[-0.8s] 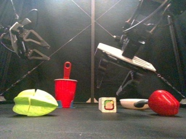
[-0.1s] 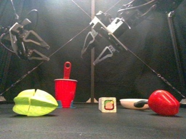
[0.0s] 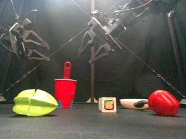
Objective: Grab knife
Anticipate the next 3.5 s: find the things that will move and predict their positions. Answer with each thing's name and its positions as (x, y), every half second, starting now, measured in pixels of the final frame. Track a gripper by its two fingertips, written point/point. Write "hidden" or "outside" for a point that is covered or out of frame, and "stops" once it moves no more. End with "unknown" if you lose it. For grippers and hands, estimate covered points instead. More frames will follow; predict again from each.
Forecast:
red plastic knife: (67, 84) (67, 84) (67, 84) (67, 84) (67, 84) (67, 83) (68, 82) (68, 78)
left gripper: (49, 48)/(49, 59) (49, 49)/(51, 59) (57, 60)/(58, 67) (63, 70)/(63, 74) (67, 77)/(65, 78) (69, 77)/(68, 76) (71, 73)/(70, 72) (70, 68)/(69, 68)
right gripper: (79, 56)/(90, 62) (81, 53)/(91, 59) (89, 57)/(97, 63) (94, 60)/(102, 66) (95, 62)/(103, 68) (95, 64)/(104, 69) (95, 64)/(104, 69) (95, 61)/(104, 66)

